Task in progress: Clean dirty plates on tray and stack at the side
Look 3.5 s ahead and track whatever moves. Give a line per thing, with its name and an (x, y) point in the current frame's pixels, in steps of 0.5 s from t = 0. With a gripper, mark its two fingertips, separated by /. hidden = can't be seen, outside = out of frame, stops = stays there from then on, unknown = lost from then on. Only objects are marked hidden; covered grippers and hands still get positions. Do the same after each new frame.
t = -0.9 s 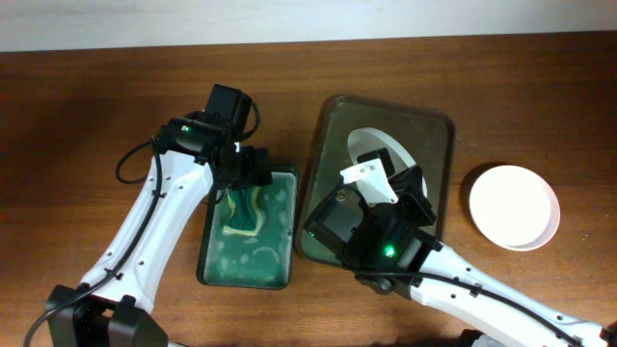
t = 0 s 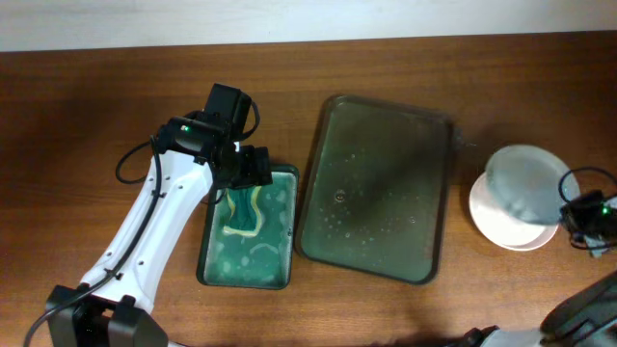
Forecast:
pale blue-white plate: (532, 184) hidden (526, 200) stops
robot's left gripper: (212, 183)/(262, 175) (212, 183)/(262, 175) (212, 182)/(262, 174) (212, 182)/(262, 174) (132, 201)/(185, 185) (146, 226)/(195, 215) stops
robot's right gripper: (560, 218)/(560, 218) (421, 182)/(464, 179) (428, 216)/(480, 203) (418, 216)/(466, 204) stops

